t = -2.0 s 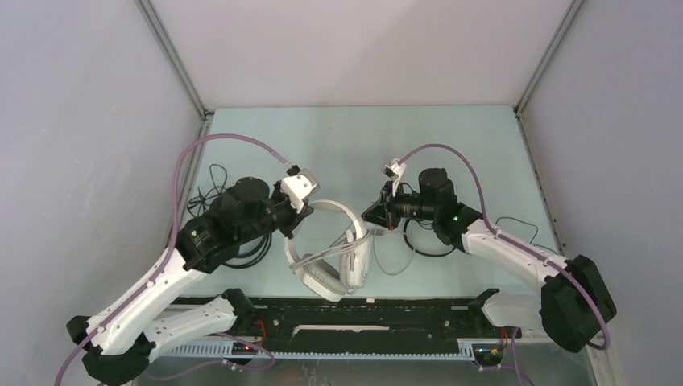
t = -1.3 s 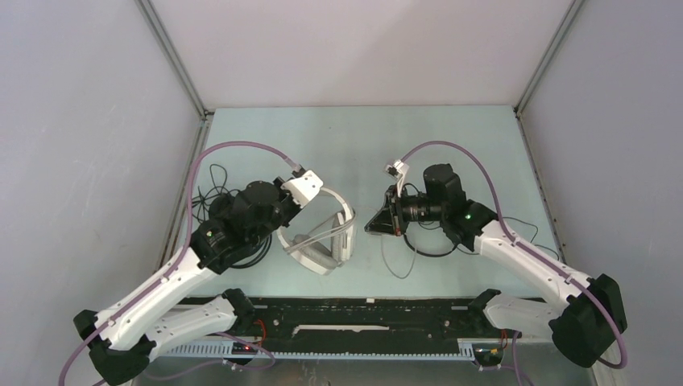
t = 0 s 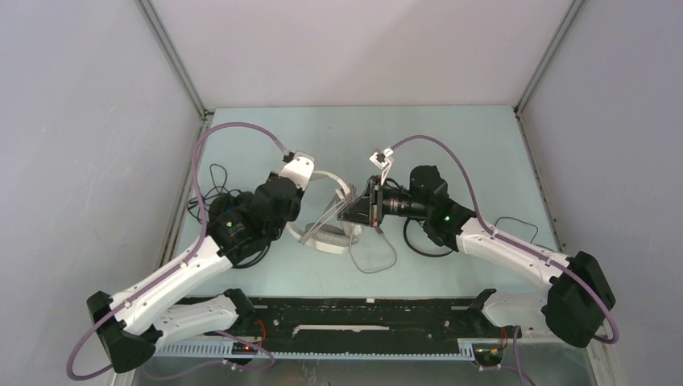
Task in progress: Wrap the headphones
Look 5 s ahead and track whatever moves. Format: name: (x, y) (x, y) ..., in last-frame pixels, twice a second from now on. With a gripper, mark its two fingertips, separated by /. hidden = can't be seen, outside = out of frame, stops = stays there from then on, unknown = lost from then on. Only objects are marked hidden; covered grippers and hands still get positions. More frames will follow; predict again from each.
white headphones: (324, 214) (326, 204) (326, 197) (326, 192) (326, 187) (326, 182) (325, 172) (323, 159) (323, 155) (324, 154) (328, 163)
robot's left gripper: (290, 185)/(290, 185) (285, 182)/(285, 182) (285, 180)/(285, 180) (282, 180)/(282, 180) (281, 180)/(281, 180) (280, 178)/(280, 178) (280, 172)/(280, 172) (277, 168)/(277, 168) stops
robot's right gripper: (337, 217)/(337, 216) (331, 209)/(331, 209) (331, 205)/(331, 205) (323, 202)/(324, 201) (320, 201)/(321, 201) (316, 207)/(317, 206) (315, 219)/(316, 218) (323, 228)/(323, 226) (319, 227)/(320, 224) (320, 232)/(322, 228) (329, 241)/(329, 239)

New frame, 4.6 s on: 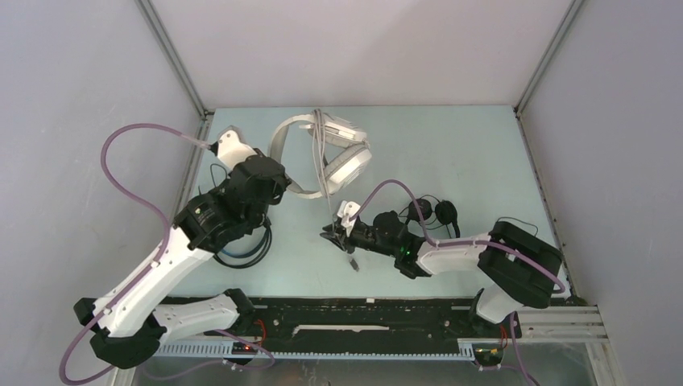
white headphones: (324, 154) (329, 167) (333, 180) (337, 201) (337, 223) (332, 232) (333, 233) (332, 221) (331, 205) (334, 199) (336, 197)
robot's left gripper: (280, 166)/(280, 166) (277, 166)/(277, 166) (281, 169)/(281, 169) (300, 183)/(300, 183) (300, 189)/(300, 189) (304, 194)/(304, 194) (309, 189)/(309, 189) (313, 176)/(313, 176) (305, 162)/(305, 162) (298, 165)/(298, 165) (295, 167)/(295, 167)
robot's right gripper: (320, 233)/(322, 229) (331, 240)/(331, 240) (333, 229)/(333, 229) (349, 212)/(349, 212) (361, 208)/(361, 208) (368, 225)/(368, 225) (372, 237)/(372, 237) (367, 241)/(367, 241) (361, 224)/(361, 224) (358, 207)/(358, 207) (356, 201)/(356, 201)

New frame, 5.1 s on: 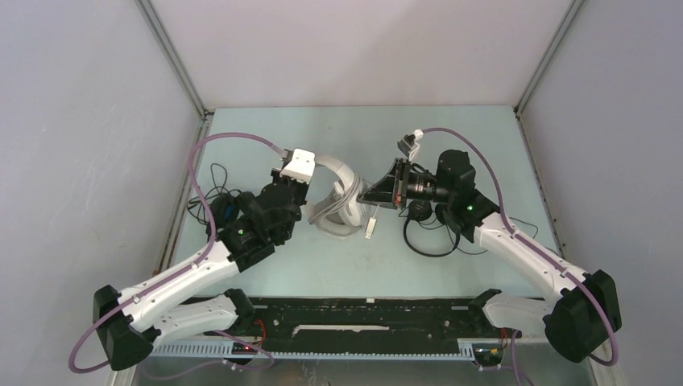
white headphones: (337, 196) (343, 193) (343, 188) (344, 182) (343, 177) (343, 175) (343, 173) (341, 169) (338, 164) stops
robot's right gripper: (357, 198)/(357, 198) (358, 187)/(358, 187) (355, 178)/(355, 179) (353, 173)/(354, 173) (353, 172)/(356, 172) (359, 176)/(363, 176) (351, 175)/(354, 175) (340, 169)/(344, 168) (344, 178)/(352, 177) (351, 192)/(360, 190) (356, 165)/(365, 162)

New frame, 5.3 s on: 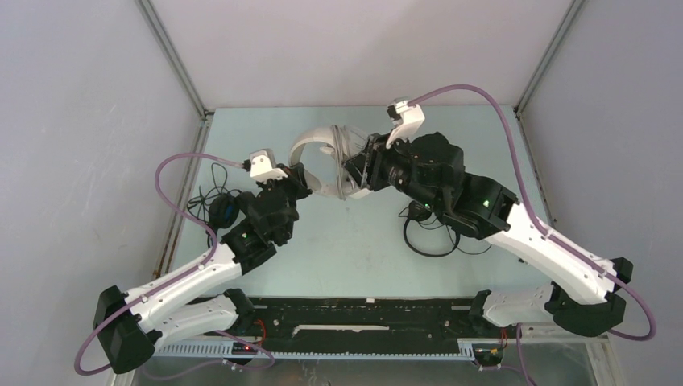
white headphones: (337, 162) (336, 162) (336, 166) (336, 175) (337, 186) (340, 189) (343, 187) (343, 173) (340, 156) (323, 153) (305, 150)
robot's left gripper: (299, 164)/(299, 164) (298, 164)/(298, 164) (298, 165)/(298, 165) (299, 175)/(299, 175) (303, 190)/(303, 190) (304, 187)/(304, 187) (307, 187)/(307, 187) (305, 175)/(305, 175) (308, 162)/(308, 162) (311, 154)/(311, 154) (291, 150)/(291, 150)
robot's right gripper: (344, 161)/(354, 158) (344, 164)/(355, 160) (343, 164)/(344, 163) (344, 175)/(347, 174) (347, 188)/(349, 186) (358, 178)/(362, 174) (358, 182)/(371, 170) (370, 187)/(399, 171) (377, 193)/(407, 179) stops

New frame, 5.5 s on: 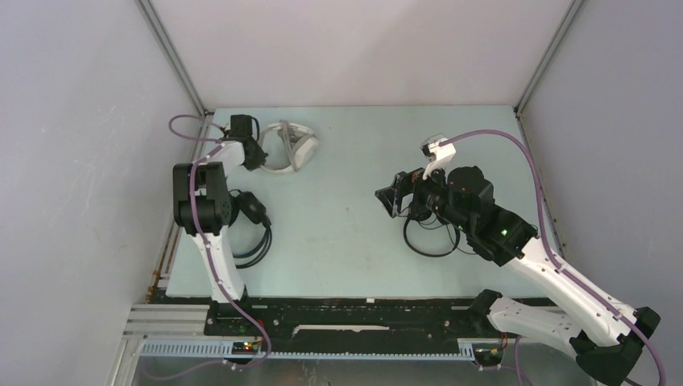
black and blue headphones: (238, 224) (238, 224) (238, 224) (238, 224) (238, 224) (238, 224) (240, 224) (241, 225) (283, 225) (329, 224) (353, 225)
robot's left gripper: (262, 164)/(262, 164) (257, 166)/(258, 165) (254, 167)/(257, 165) (242, 160)/(257, 148) (221, 168)/(246, 150) (243, 199)/(270, 186) (237, 203)/(264, 189) (250, 214)/(267, 205) (307, 214)/(319, 216) (350, 227)/(360, 232) (364, 222)/(370, 225)
robot's right gripper: (378, 191)/(406, 178) (378, 191)/(406, 178) (378, 191)/(407, 178) (380, 190)/(409, 178) (363, 198)/(392, 190) (361, 214)/(389, 206) (371, 216)/(399, 206) (371, 217)/(399, 206) (383, 217)/(411, 207) (409, 212)/(437, 199) (389, 244)/(406, 207)

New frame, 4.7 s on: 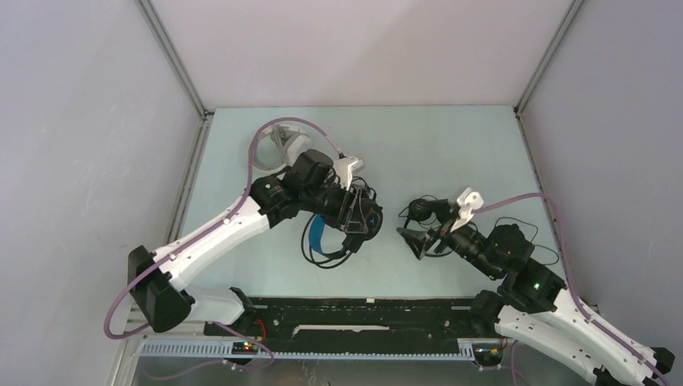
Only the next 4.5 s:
black and blue headphones: (344, 224) (359, 226) (366, 227) (368, 228) (368, 223) (370, 214) (370, 206) stops
robot's left gripper: (357, 225)/(366, 229) (369, 222)/(374, 223) (375, 219)/(379, 219) (375, 218)/(380, 216) (355, 192)/(363, 189) (328, 177)/(342, 181) (310, 167)/(335, 186) (322, 171)/(353, 191) (331, 175)/(363, 198) (322, 173)/(352, 190)
robot's right gripper: (397, 226)/(421, 202) (388, 244)/(403, 209) (380, 234)/(393, 207) (382, 216)/(388, 206) (387, 205)/(395, 193) (396, 201)/(405, 189) (398, 197)/(408, 188) (400, 202)/(411, 195) stops

